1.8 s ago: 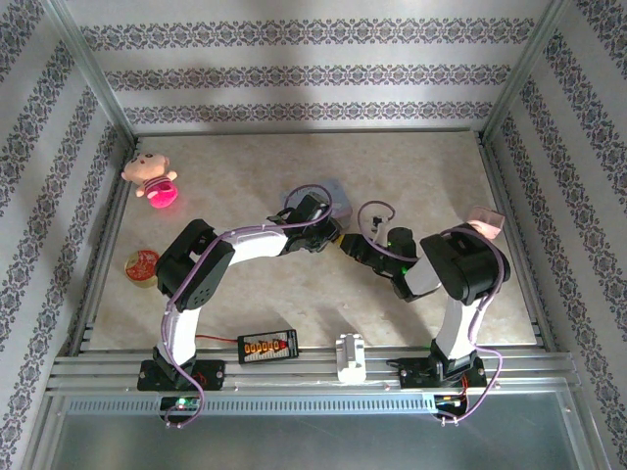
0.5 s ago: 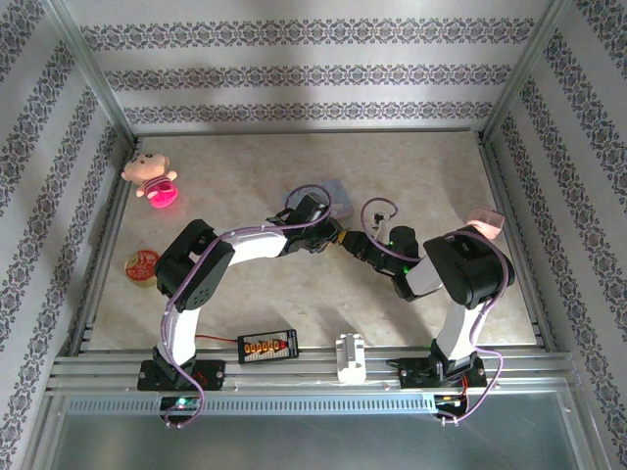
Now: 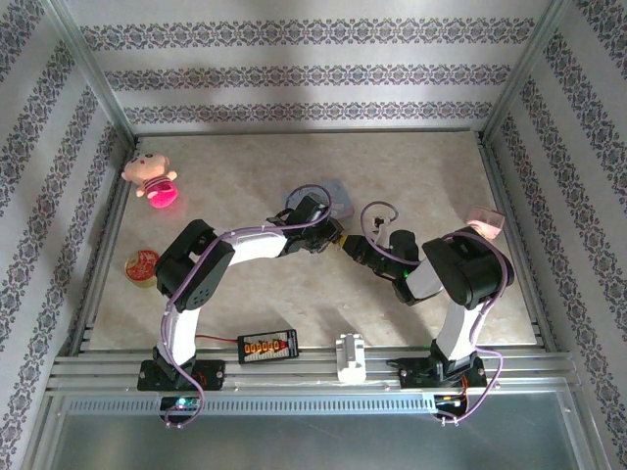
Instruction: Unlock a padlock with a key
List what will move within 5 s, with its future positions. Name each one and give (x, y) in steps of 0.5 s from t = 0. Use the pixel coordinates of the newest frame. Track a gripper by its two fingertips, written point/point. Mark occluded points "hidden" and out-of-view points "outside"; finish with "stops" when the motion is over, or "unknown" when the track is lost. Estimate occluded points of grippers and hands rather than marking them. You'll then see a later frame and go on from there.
robot's left gripper: (335, 237)/(341, 231) (334, 237)/(340, 231) (336, 230)/(342, 224) (343, 221)/(343, 220) (342, 231)/(343, 230) (338, 233)/(339, 232) (338, 237)/(339, 235) (339, 240)/(340, 238) (336, 237)/(337, 235) (334, 235)/(335, 234) (324, 247)/(345, 226)
robot's right gripper: (340, 240)/(341, 241) (339, 240)/(339, 240) (338, 235)/(338, 236) (342, 231)/(342, 231) (353, 239)/(354, 248) (344, 239)/(349, 243) (334, 254)/(342, 252) (334, 251)/(341, 248) (335, 246)/(335, 245) (333, 244)/(333, 244) (345, 241)/(346, 241)

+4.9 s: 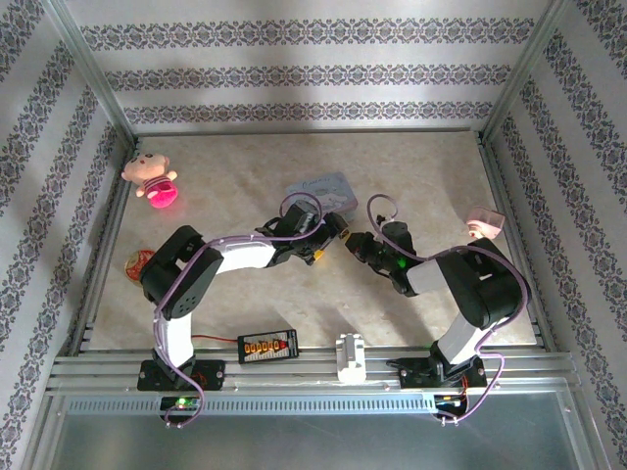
small black padlock: (333, 230) (336, 235) (337, 237) (336, 238) hidden hidden hidden hidden hidden (342, 223) (346, 220)
robot's left gripper: (325, 248)/(345, 228) (307, 225)/(332, 209) (293, 196)/(326, 191) (274, 196)/(307, 193) (272, 193)/(304, 190) (272, 193)/(304, 189) (272, 194)/(304, 190) (268, 205)/(299, 198) (269, 211)/(298, 201) (269, 217)/(298, 206) (269, 221)/(298, 209)
robot's right gripper: (345, 240)/(345, 240) (341, 246)/(346, 250) (346, 232)/(355, 237) (333, 238)/(349, 242) (329, 239)/(346, 240) (333, 240)/(343, 240) (336, 238)/(342, 239) (337, 236)/(342, 238) (337, 235)/(343, 237) (338, 232)/(344, 235) (342, 227)/(346, 230)

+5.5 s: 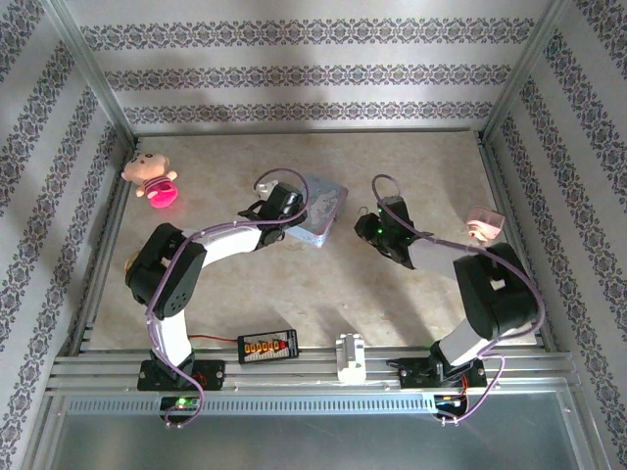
light blue tin box: (316, 210) (321, 191) (321, 189) (321, 189) (320, 189) (315, 195) stops
small black padlock: (365, 216) (367, 232) stops
robot's left gripper: (278, 215)/(297, 207) (286, 186)/(301, 182) (269, 183)/(296, 178) (265, 205)/(291, 193) (280, 207)/(300, 195) (286, 201)/(300, 193) (272, 209)/(295, 197) (207, 208)/(242, 199) (184, 218)/(221, 219) (176, 218)/(210, 216) (191, 216)/(224, 218)
robot's right gripper: (359, 225)/(363, 228) (364, 241)/(369, 243) (368, 237)/(373, 237) (357, 204)/(374, 206) (339, 168)/(353, 170) (338, 186)/(345, 187) (339, 199)/(354, 201) (390, 208)/(423, 213) (410, 228)/(447, 227) (419, 230)/(455, 231) (414, 225)/(448, 226)

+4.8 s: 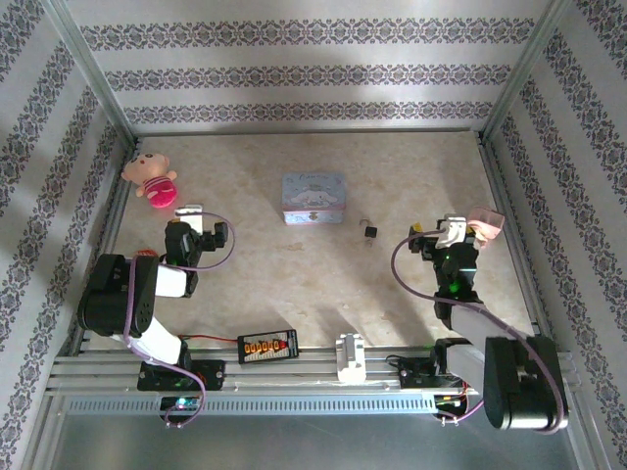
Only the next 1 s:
robot's right gripper: (419, 224)/(455, 224) (405, 216)/(437, 215) (406, 214)/(438, 214)

